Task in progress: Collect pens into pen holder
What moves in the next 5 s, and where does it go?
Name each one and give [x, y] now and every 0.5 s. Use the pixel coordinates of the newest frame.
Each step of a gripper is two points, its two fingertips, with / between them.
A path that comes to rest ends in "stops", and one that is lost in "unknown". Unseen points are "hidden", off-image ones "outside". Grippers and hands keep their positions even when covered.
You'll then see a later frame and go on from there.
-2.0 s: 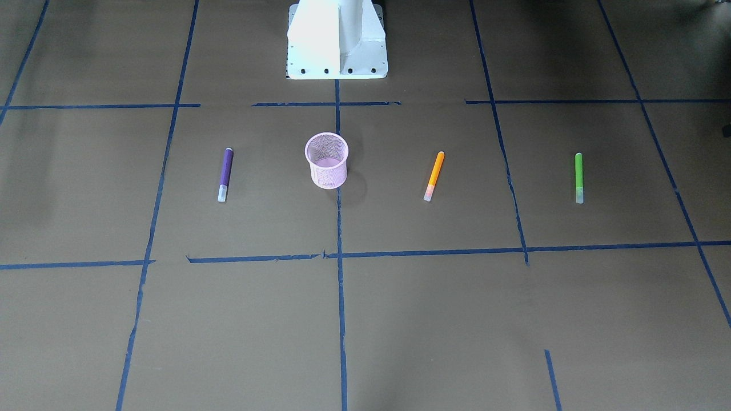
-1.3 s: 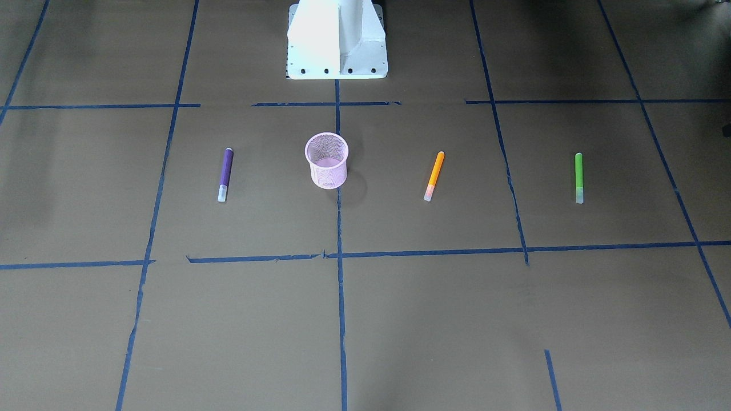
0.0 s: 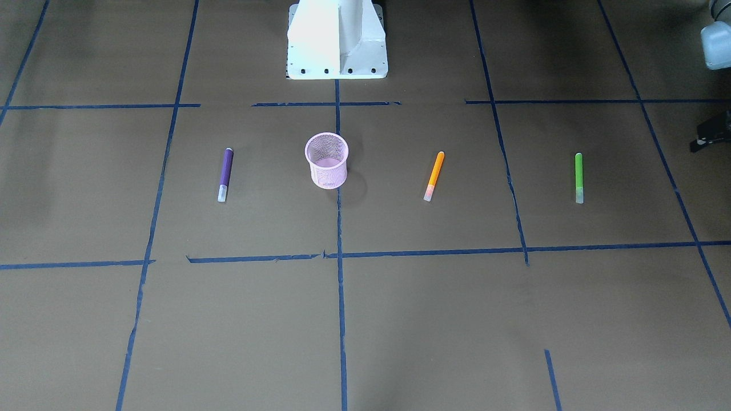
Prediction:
robot's left gripper: outside/[692, 149] [662, 185]/[621, 171] [636, 193]/[595, 178] [628, 201]/[587, 185] [622, 205]/[582, 190] [608, 210]/[571, 194] [602, 206]/[566, 193] [606, 201]/[570, 189] [598, 198]/[562, 187] stops

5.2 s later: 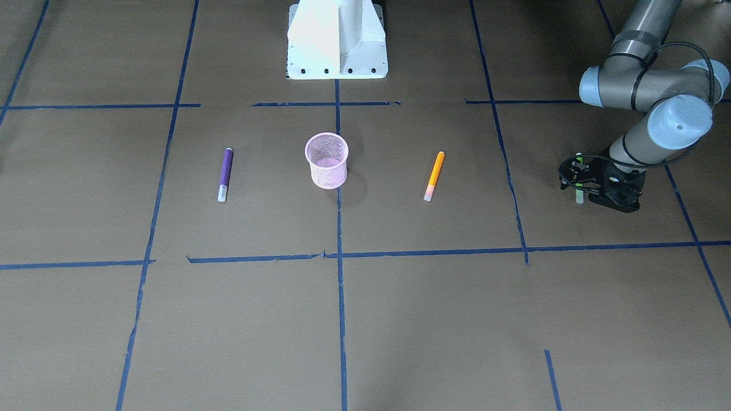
green pen: [579, 178] [578, 178] [577, 178] [567, 179] [533, 180] [499, 182] [446, 171] [380, 153] [329, 141] [331, 151] [329, 154]
robot's left gripper: [591, 197]/[561, 187] [588, 197]/[564, 189] [577, 194]/[571, 192] [575, 194]/[569, 192] [574, 197]/[567, 195] [520, 211]/[512, 207] [419, 193]/[411, 189] [353, 169]/[345, 164] [321, 151]/[314, 145] [324, 164]/[317, 159] [326, 172]/[320, 167]

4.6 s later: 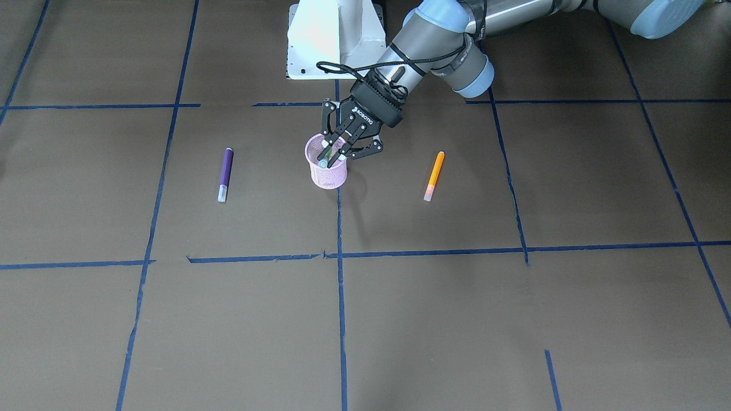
robot's left gripper: [324, 166]/[318, 161] [326, 171]/[320, 166] [326, 169]/[318, 163] [340, 170]/[306, 141] [354, 174]/[316, 146] [391, 181]/[349, 158] [410, 186]/[368, 167] [443, 187]/[402, 173] [462, 189]/[422, 177] [462, 204]/[426, 189] [457, 205]/[423, 188]
robot's right gripper: outside outside outside outside outside outside outside outside outside [8, 199]/outside [80, 183]/[70, 187]

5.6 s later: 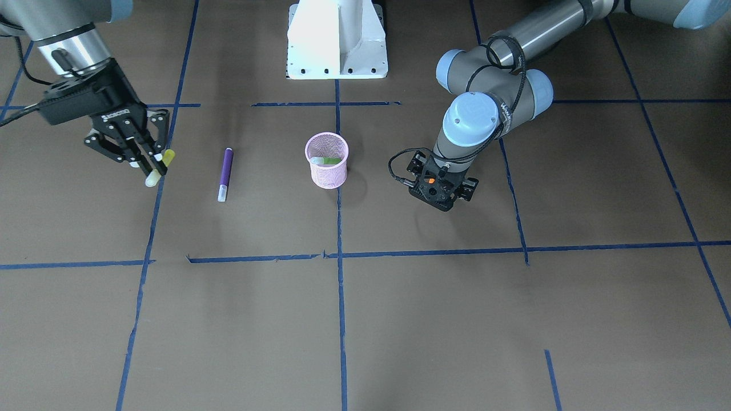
yellow pen: [160, 168] [218, 158] [265, 150] [286, 149] [307, 148] [317, 148] [321, 148] [325, 151] [330, 160] stops
robot's left gripper: [451, 199]/[418, 181] [448, 197]/[415, 179] [447, 195]/[414, 177] [446, 195]/[413, 177] [446, 194]/[413, 176] [445, 194]/[412, 176] [446, 194]/[413, 176] [446, 194]/[414, 176] [447, 194]/[414, 176] [447, 194]/[415, 177] [437, 191]/[423, 183]
robot's right gripper: [163, 175]/[154, 178] [228, 166]/[219, 169] [276, 153]/[267, 156] [295, 152]/[286, 155] [316, 151]/[307, 154] [328, 154]/[319, 156] [330, 155]/[321, 157] [337, 154]/[319, 159] [351, 146]/[309, 159] [331, 145]/[285, 159] [303, 147]/[254, 162]

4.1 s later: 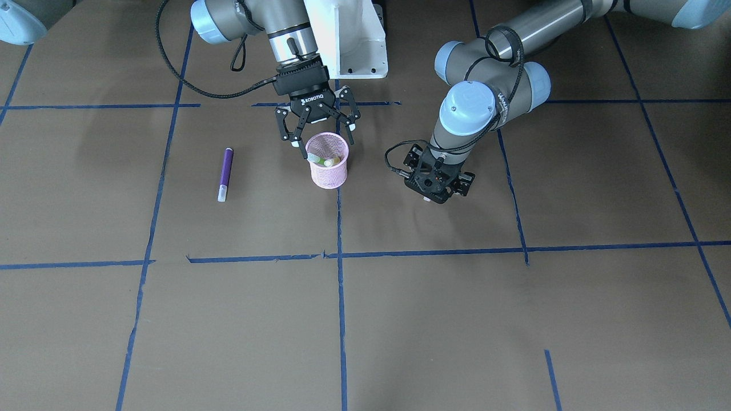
orange pen: [434, 176] [433, 176] [432, 176] [430, 176] [423, 176] [417, 176] [410, 175] [399, 170] [378, 160] [357, 150] [341, 143]
robot's left gripper: [447, 194]/[414, 176] [447, 194]/[415, 177] [436, 191]/[424, 184] [434, 190]/[427, 187] [443, 196]/[435, 193] [423, 193]/[415, 189] [404, 191]/[395, 187] [396, 189]/[387, 185] [383, 186]/[374, 182] [352, 173]/[343, 169] [333, 160]/[325, 156]
robot's right gripper: [351, 146]/[308, 159] [327, 144]/[281, 159] [301, 147]/[251, 163] [259, 157]/[207, 172] [236, 168]/[187, 177] [239, 177]/[195, 183] [238, 180]/[196, 182] [236, 189]/[194, 190] [242, 194]/[202, 195] [247, 191]/[207, 192] [247, 190]/[207, 191]

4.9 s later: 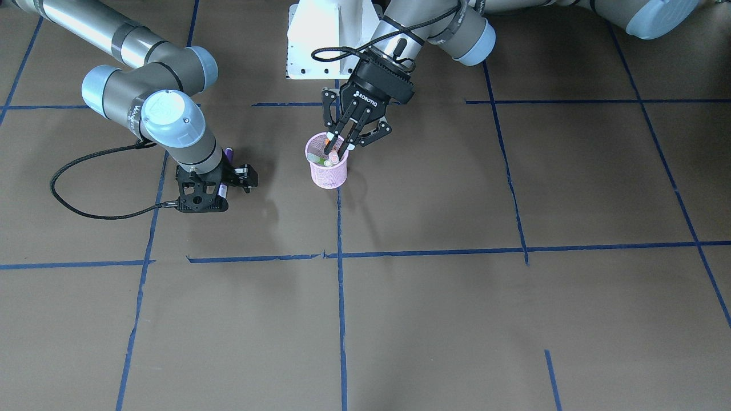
orange pen: [340, 143] [342, 142] [343, 141] [343, 142] [341, 148] [339, 153] stops
robot's left gripper: [334, 160]/[325, 156] [336, 163]/[328, 159] [341, 161]/[333, 157] [337, 155]/[329, 152] [336, 155]/[328, 150] [352, 158]/[317, 139] [366, 167]/[326, 148] [404, 189]/[362, 174] [427, 198]/[383, 184] [432, 201]/[388, 187] [486, 212]/[439, 199]
robot's right gripper: [247, 190]/[207, 191] [248, 190]/[208, 191] [248, 190]/[209, 191] [248, 190]/[209, 191] [248, 190]/[209, 191] [249, 190]/[209, 191] [249, 190]/[209, 191] [244, 191]/[213, 192] [239, 191]/[223, 192] [235, 192]/[228, 192] [238, 196]/[230, 196]

